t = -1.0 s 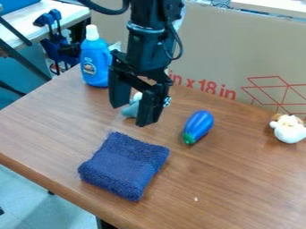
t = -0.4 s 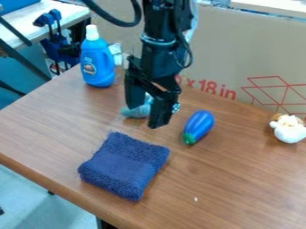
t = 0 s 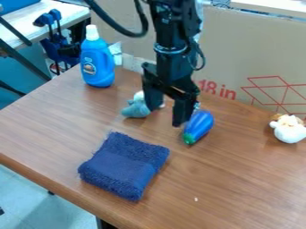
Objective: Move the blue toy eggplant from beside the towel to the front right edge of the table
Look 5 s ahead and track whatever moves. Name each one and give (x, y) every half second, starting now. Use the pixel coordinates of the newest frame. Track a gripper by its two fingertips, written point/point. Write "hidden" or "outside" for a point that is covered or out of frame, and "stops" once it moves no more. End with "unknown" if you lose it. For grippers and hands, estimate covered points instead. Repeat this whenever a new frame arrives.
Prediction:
blue toy eggplant: (198, 127) (198, 127) (198, 127) (196, 126) (192, 124) (186, 123) (188, 131) (210, 172) (233, 215) (228, 209) (225, 205)
black robot gripper: (153, 110)/(179, 126) (163, 113)/(190, 125) (170, 119)/(197, 129) (174, 126)/(199, 136) (175, 130)/(198, 139) (171, 131)/(195, 140) (173, 138)/(199, 150) (193, 176)/(222, 190) (215, 214)/(246, 227) (210, 204)/(241, 226) (207, 199)/(239, 224)

